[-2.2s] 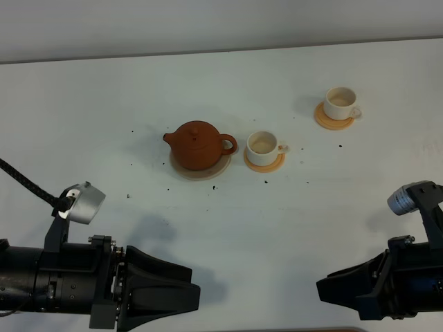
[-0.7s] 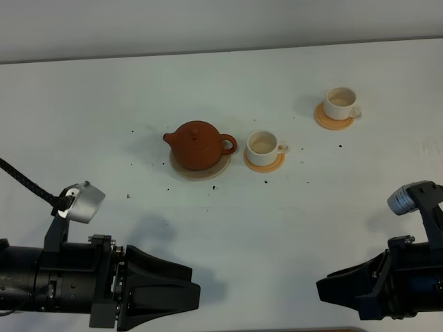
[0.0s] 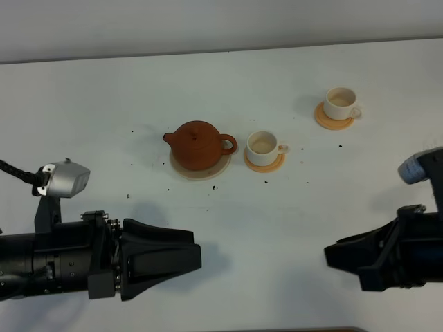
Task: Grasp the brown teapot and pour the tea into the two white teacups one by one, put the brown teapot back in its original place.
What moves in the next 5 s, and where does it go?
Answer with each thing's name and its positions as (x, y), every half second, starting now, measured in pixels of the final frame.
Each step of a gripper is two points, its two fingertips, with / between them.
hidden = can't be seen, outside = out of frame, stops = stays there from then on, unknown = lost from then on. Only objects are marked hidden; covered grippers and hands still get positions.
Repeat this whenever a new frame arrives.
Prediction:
left gripper: (193, 237)/(201, 256) (193, 222)/(202, 241) (192, 206)/(202, 226) (191, 197)/(202, 217) (184, 171)/(200, 188) (185, 140)/(205, 155) (232, 116)/(255, 130) (251, 121)/(275, 123) (242, 135)/(269, 127) (245, 138)/(272, 133) (237, 133)/(268, 132)

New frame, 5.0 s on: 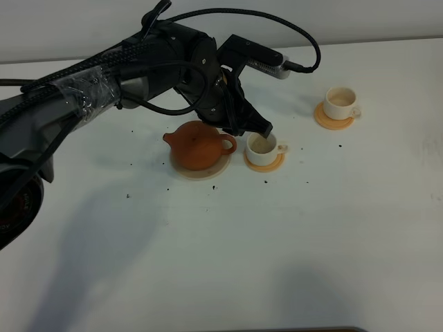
brown teapot: (198, 145) (198, 145) (198, 145) (198, 145) (198, 146) (199, 150) (197, 154) (192, 154) (187, 151) (185, 147) (184, 146)
left gripper: (237, 133)/(268, 132) (238, 135)/(269, 134) (238, 137)/(269, 137) (239, 140)/(269, 141) (241, 145)/(269, 147) (238, 159)/(262, 159) (227, 174)/(248, 172) (213, 182)/(234, 179) (196, 181)/(216, 179) (185, 179)/(204, 178) (192, 182)/(209, 178)

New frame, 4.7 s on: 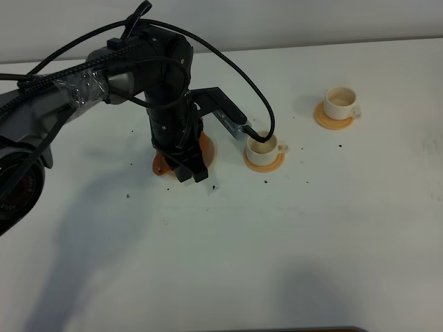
left gripper: (183, 178)/(201, 178) (198, 184)/(215, 178) (185, 167)/(212, 157) (166, 156)/(197, 144) (158, 162)/(187, 151) (159, 170)/(187, 160) (160, 172)/(188, 162) (163, 167)/(191, 158) (165, 166)/(193, 156) stops

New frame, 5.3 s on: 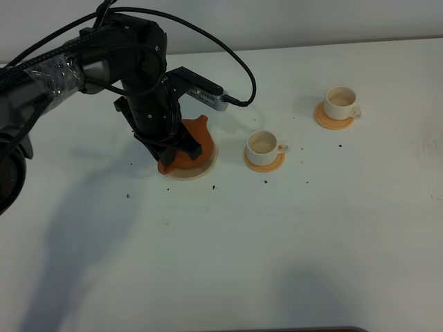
brown teapot: (188, 144) (190, 143) (194, 119) (218, 73) (250, 66) (274, 73) (293, 75) (307, 69) (294, 72) (296, 71) (297, 69)
left gripper: (167, 163)/(197, 155) (168, 161)/(198, 153) (171, 138)/(199, 134) (193, 95)/(217, 100) (225, 87)/(246, 97) (247, 95)/(266, 107) (265, 98)/(281, 112) (278, 94)/(294, 110) (267, 91)/(279, 110) (268, 86)/(278, 103) (270, 81)/(277, 96)

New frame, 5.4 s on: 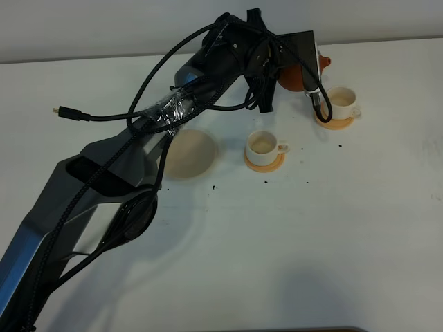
brown teapot: (298, 68) (300, 75) (302, 76) (306, 73) (307, 71) (310, 70) (315, 67) (320, 63) (323, 60) (326, 58) (329, 53)
left gripper: (272, 77)/(276, 91) (274, 77)/(278, 90) (275, 74)/(279, 86) (280, 67)/(283, 80) (282, 62)/(284, 75) (288, 57)/(288, 70) (294, 52)/(293, 64) (301, 46)/(298, 59) (307, 41)/(303, 53) (311, 38)/(306, 49) (314, 34)/(309, 45)

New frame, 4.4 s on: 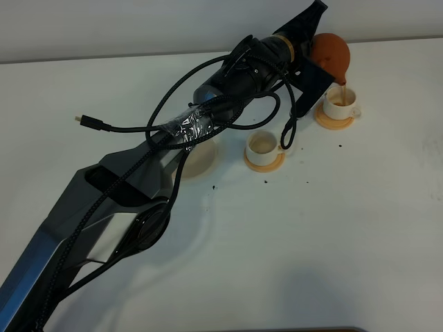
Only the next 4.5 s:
brown teapot: (326, 58) (328, 54) (330, 51) (331, 50) (332, 49) (330, 48) (329, 47) (327, 46) (322, 50) (318, 53)
left gripper: (311, 38)/(306, 50) (314, 34)/(308, 45) (316, 32)/(310, 42) (319, 30)/(312, 40) (320, 28)/(313, 39) (319, 27)/(312, 37) (318, 25)/(311, 36) (316, 25)/(309, 36) (308, 31)/(302, 43) (300, 36)/(297, 48)

